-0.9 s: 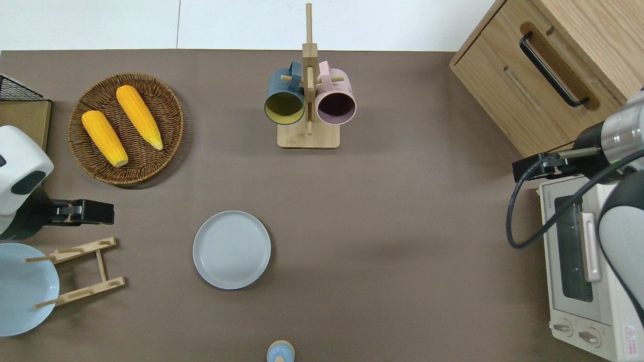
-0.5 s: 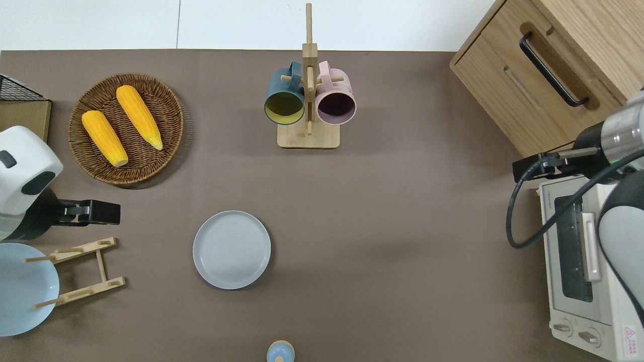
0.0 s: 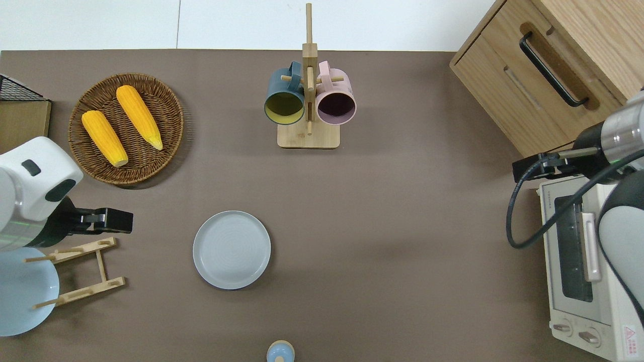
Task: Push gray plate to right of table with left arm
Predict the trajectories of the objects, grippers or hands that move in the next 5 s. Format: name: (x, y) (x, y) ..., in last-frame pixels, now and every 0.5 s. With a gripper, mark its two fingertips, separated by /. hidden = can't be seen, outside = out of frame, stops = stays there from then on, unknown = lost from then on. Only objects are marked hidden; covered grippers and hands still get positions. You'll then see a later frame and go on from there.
robot's left gripper: (127, 227)/(73, 229) (152, 236)/(103, 239) (178, 245)/(134, 246) (185, 248)/(143, 250) (195, 252)/(157, 255) (211, 252)/(176, 255) (211, 252)/(177, 255) (208, 252)/(182, 255) (205, 252)/(187, 254) (197, 252)/(197, 252) (203, 252)/(202, 252)

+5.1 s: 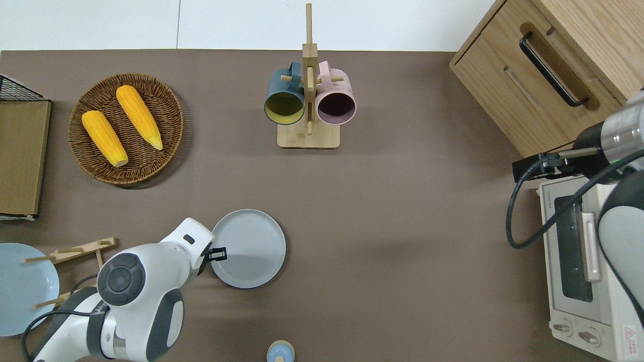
gray plate: (247, 248) (287, 249) (331, 249) (373, 250) (396, 249) (418, 248) stops
robot's left gripper: (211, 253)/(211, 253) (250, 257)/(250, 257) (294, 259)/(293, 259) (337, 262)/(337, 262) (363, 266)/(363, 266) (381, 260)/(380, 260) (390, 252)/(372, 259) (395, 246)/(361, 259) (363, 235)/(329, 245) (312, 227)/(273, 235) (239, 222)/(196, 227)

